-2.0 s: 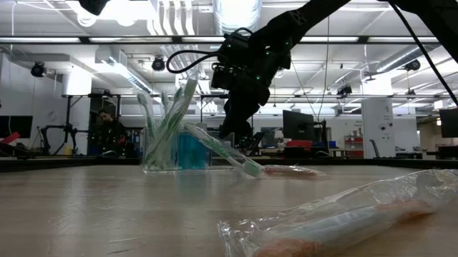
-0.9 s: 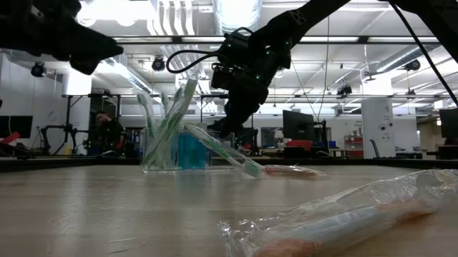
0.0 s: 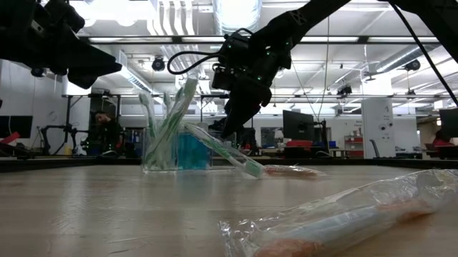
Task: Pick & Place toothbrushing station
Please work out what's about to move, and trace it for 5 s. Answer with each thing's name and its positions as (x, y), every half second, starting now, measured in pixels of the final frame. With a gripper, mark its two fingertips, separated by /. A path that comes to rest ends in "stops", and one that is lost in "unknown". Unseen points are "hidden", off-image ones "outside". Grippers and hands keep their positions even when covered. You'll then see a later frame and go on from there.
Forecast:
clear plastic organizer: (188, 150) (203, 150) (218, 150) (235, 150) (247, 150) (271, 149) (300, 149) (304, 149) stops
wrapped green toothbrush: (225, 151) (229, 151) (234, 151) (245, 152) (253, 153) (266, 153) (279, 152) stops
wrapped orange toothbrush: (290, 171) (288, 171) (287, 170) (291, 171) (297, 171) (318, 171) (335, 171) (340, 171) stops
bunch of wrapped green toothbrushes: (166, 126) (181, 126) (196, 126) (211, 126) (221, 125) (243, 123) (270, 122) (276, 121) stops
blue mouthwash bottles: (192, 146) (205, 146) (218, 146) (234, 146) (245, 146) (269, 146) (297, 145) (302, 145) stops
robot's right gripper: (222, 137)/(221, 138) (229, 140)/(229, 140) (252, 144)/(252, 144) (264, 140)/(264, 140) (277, 139)/(276, 139) (303, 143)/(303, 143) (337, 136)/(337, 137) (335, 132)/(335, 132) (337, 136)/(337, 136) (338, 133)/(335, 139) (342, 127)/(338, 138)

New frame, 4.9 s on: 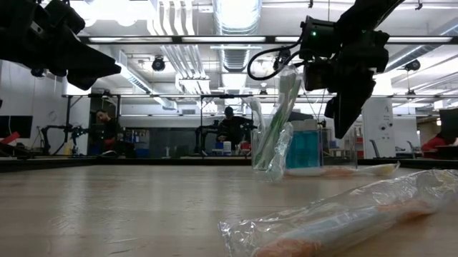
robot's right gripper: (341, 129)/(338, 138) (334, 117)/(331, 128) (319, 79)/(316, 93) (297, 24)/(298, 43) (304, 20)/(304, 42) (324, 23)/(322, 49) (329, 39)/(331, 67) (296, 52)/(305, 81) (273, 97)/(290, 123) (286, 140)/(307, 159) (271, 138)/(293, 158)

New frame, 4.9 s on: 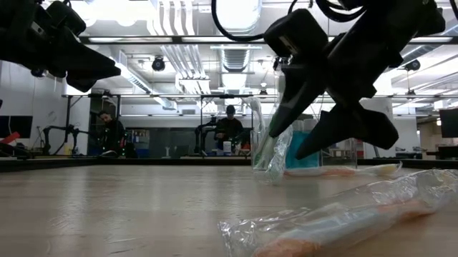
wrapped green toothbrush: (280, 152) (280, 152) (280, 152) (280, 152) (284, 152) (269, 144) (220, 64) (226, 5) hidden hidden hidden
robot's right gripper: (273, 138)/(295, 158) (257, 132)/(279, 154) (262, 161)/(285, 181) (262, 169)/(281, 184) (272, 179)/(280, 185) (260, 167)/(261, 168) (203, 85)/(203, 85) outside outside outside outside

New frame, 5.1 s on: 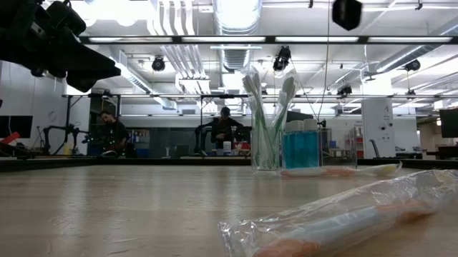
wrapped green toothbrush: hidden (304, 4) (294, 11) (303, 22) (318, 26) (328, 24) (324, 21) (318, 16) (311, 13) stops
robot's left gripper: (119, 79)/(113, 72) (119, 79)/(113, 72) (119, 79)/(113, 72) (119, 79)/(113, 72) (119, 79)/(114, 73) (127, 47)/(122, 35) (143, 35)/(142, 20) (165, 49)/(166, 36) (227, 2)/outside outside outside
robot's right gripper: outside (318, 23)/(318, 23) (316, 38)/(316, 38) (333, 59)/(333, 59) (372, 62)/(372, 62) (371, 55)/(370, 55) (364, 54)/(363, 54) (347, 47)/(347, 47) (339, 43)/(339, 44) stops

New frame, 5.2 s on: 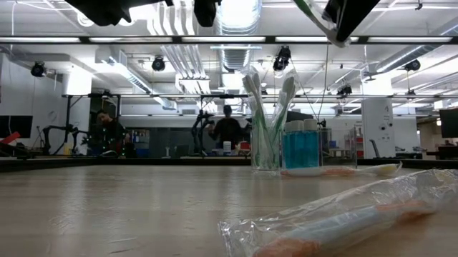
wrapped green toothbrush: (312, 12) (302, 12) (296, 11) (297, 12) (298, 12) (299, 11) (299, 11) (301, 5) hidden hidden hidden
robot's right gripper: (340, 42)/(340, 42) (326, 47)/(326, 47) (320, 36)/(320, 36) (321, 36)/(321, 36) (321, 36)/(321, 36) (322, 36)/(321, 38) (322, 31)/(320, 42) outside/(307, 0) outside outside outside

